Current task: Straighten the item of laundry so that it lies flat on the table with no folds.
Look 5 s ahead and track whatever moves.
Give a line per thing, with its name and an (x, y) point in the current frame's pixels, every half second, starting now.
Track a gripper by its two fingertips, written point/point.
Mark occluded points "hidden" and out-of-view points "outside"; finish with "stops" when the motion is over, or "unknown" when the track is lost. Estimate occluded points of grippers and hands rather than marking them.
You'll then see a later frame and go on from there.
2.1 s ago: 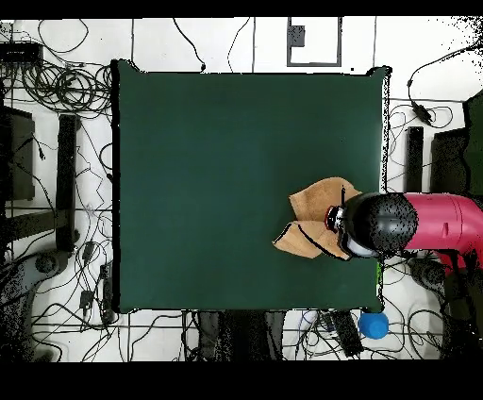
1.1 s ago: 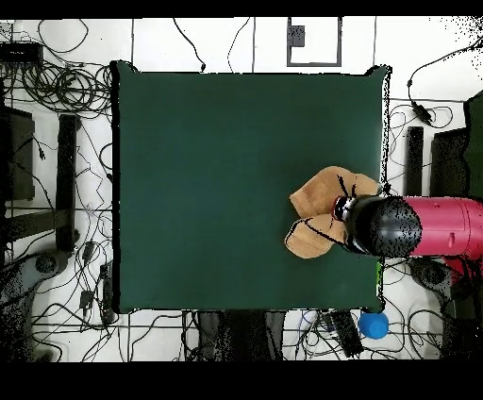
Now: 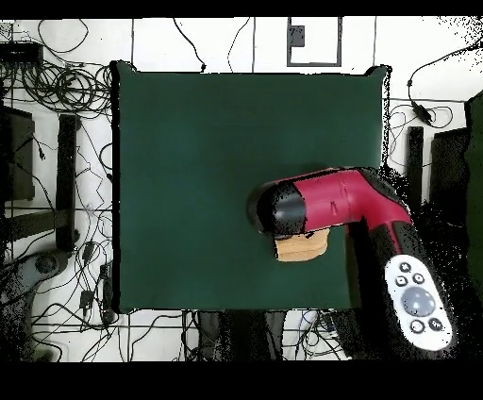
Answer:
tan towel: (315, 212) (315, 212) (315, 213) (303, 214) (297, 214) (297, 214) (285, 211) (264, 207) (254, 205) stops
gripper: (295, 201)/(295, 201) (289, 206)/(289, 206) (286, 216)/(286, 216) (273, 214)/(273, 214) (275, 208)/(275, 208) (291, 210)/(291, 210) (286, 211)/(286, 211) (261, 208)/(261, 208) (258, 213)/(258, 213) (259, 214)/(259, 214) (263, 216)/(267, 217)

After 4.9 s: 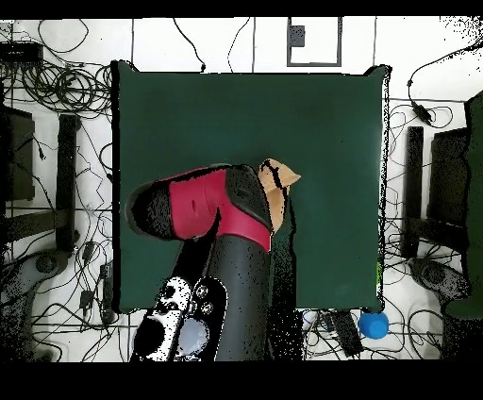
gripper: (263, 216)/(263, 216) (259, 214)/(274, 218) (260, 213)/(276, 217) (263, 212)/(278, 216) (296, 166)/(313, 170) (312, 136)/(329, 137) (324, 135)/(337, 140) (291, 158)/(302, 165) (255, 156)/(266, 162) (245, 152)/(257, 158) (241, 147)/(253, 153)

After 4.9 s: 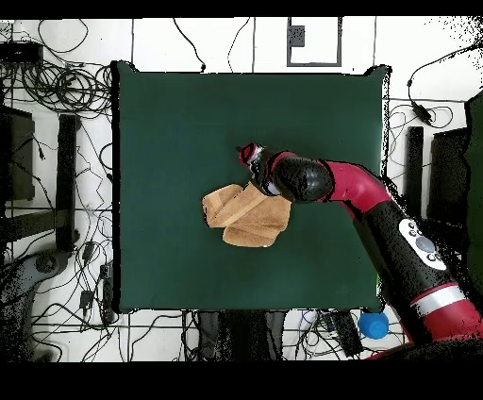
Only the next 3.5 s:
gripper: (241, 147)/(253, 153) (239, 145)/(251, 151) (243, 174)/(253, 180) (241, 205)/(251, 211) (233, 204)/(245, 207) (234, 197)/(247, 198) (246, 196)/(246, 196) (246, 196)/(246, 196)

